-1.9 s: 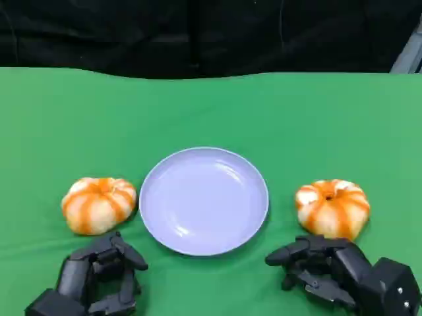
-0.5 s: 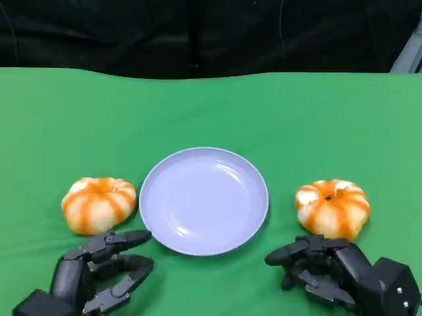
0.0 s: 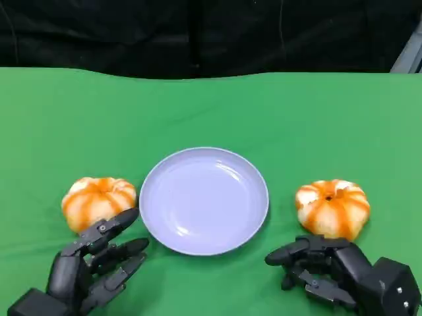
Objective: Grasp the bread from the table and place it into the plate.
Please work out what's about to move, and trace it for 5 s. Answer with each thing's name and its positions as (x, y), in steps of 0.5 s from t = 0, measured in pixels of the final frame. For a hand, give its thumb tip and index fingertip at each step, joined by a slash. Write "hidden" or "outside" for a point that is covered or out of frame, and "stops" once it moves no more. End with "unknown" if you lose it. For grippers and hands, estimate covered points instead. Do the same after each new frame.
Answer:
orange-striped bread roll: (99, 205) (99, 205) (99, 205) (99, 205) (99, 205) (99, 205) (99, 204) (99, 204) (97, 202) (92, 197) (90, 179)
left robot hand: (144, 255)/(138, 211) (140, 253)/(134, 205) (118, 224)/(109, 166) (118, 231)/(115, 172) (118, 234)/(117, 177) (119, 231)/(118, 178) (119, 228)/(120, 181) (119, 226)/(122, 182) (117, 222)/(121, 186) (111, 215)/(114, 184) (108, 199)/(110, 167)

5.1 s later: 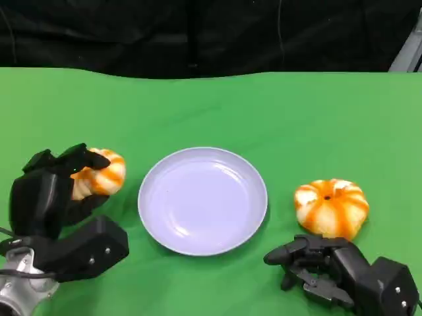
orange-striped bread roll: (90, 174) (124, 167) (163, 176) (192, 179) (195, 190) (194, 197) (196, 206) stops
left robot hand: (107, 196)/(109, 163) (138, 192)/(142, 158) (172, 204)/(182, 169) (198, 208)/(214, 174) (198, 213)/(218, 180) (199, 219)/(215, 173) (203, 214)/(214, 159) (194, 194)/(197, 128) (169, 178)/(167, 109) (143, 184)/(136, 114) (122, 194)/(111, 128)
right robot hand: (289, 268)/(264, 260) (289, 268)/(265, 260) (289, 267)/(264, 259) (287, 266)/(262, 258) (285, 265)/(260, 257) (283, 265)/(258, 257) (283, 265)/(257, 257) (282, 265)/(257, 258) (281, 265)/(256, 258) (281, 266)/(256, 259) (283, 268)/(258, 261)

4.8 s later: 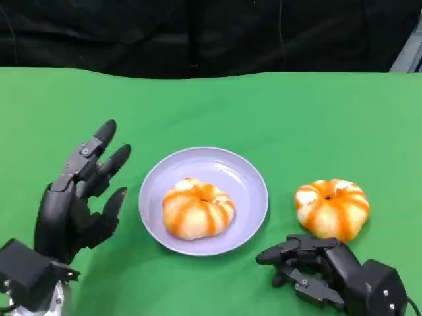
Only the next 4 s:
left robot hand: (125, 188)/(113, 120) (117, 202)/(107, 139) (116, 214)/(107, 154) (117, 228)/(108, 171) (117, 243)/(116, 195) (119, 256)/(135, 229) (121, 266)/(146, 253) (123, 268)/(145, 265) (123, 270)/(144, 272)
right robot hand: (282, 266)/(256, 259) (286, 271)/(261, 264) (289, 274)/(265, 268) (291, 276)/(266, 269) (292, 277)/(267, 270) stops

